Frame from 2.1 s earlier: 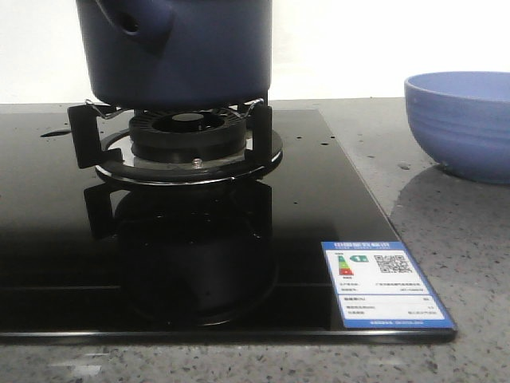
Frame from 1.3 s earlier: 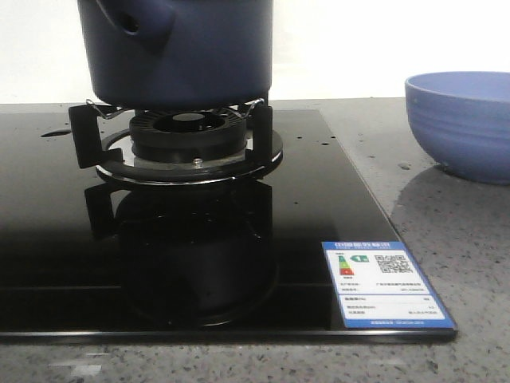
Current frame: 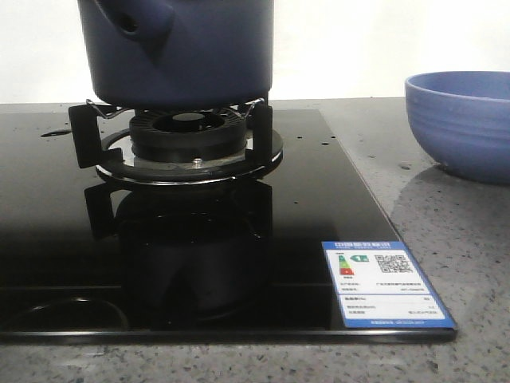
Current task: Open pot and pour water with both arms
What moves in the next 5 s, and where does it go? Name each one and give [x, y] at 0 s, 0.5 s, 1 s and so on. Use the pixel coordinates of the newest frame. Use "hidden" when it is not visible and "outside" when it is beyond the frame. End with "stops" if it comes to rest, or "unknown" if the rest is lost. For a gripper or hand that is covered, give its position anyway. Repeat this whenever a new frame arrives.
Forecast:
light blue bowl: [465, 126] [463, 115] [461, 105] hidden hidden hidden hidden hidden hidden hidden hidden

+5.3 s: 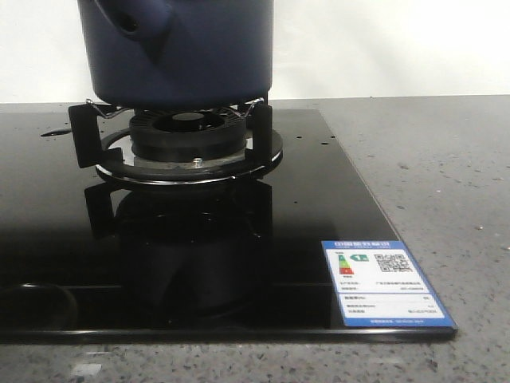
light blue bowl: hidden hidden [432, 18] [447, 80] [447, 116] [447, 125] stops

